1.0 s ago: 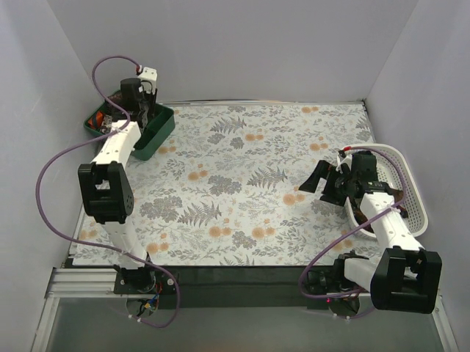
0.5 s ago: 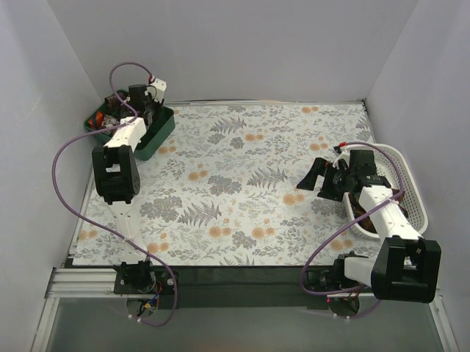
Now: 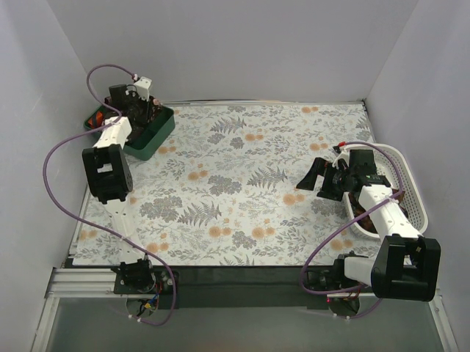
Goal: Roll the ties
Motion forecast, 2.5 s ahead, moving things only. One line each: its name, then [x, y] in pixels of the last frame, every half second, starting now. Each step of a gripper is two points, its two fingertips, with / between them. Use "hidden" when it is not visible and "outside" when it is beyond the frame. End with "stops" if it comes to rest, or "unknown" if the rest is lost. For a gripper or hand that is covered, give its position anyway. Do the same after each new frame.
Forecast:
robot's left gripper: [147, 111]/[154, 113] [147, 116]/[156, 119] [143, 112]/[161, 118] [121, 98]/[146, 99] [102, 177]/[133, 167] [94, 190]/[129, 180]
robot's right gripper: [298, 186]/[317, 193] [297, 186]/[316, 193] [297, 185]/[316, 193] [301, 171]/[322, 175] [290, 173]/[318, 169] [307, 191]/[336, 187]

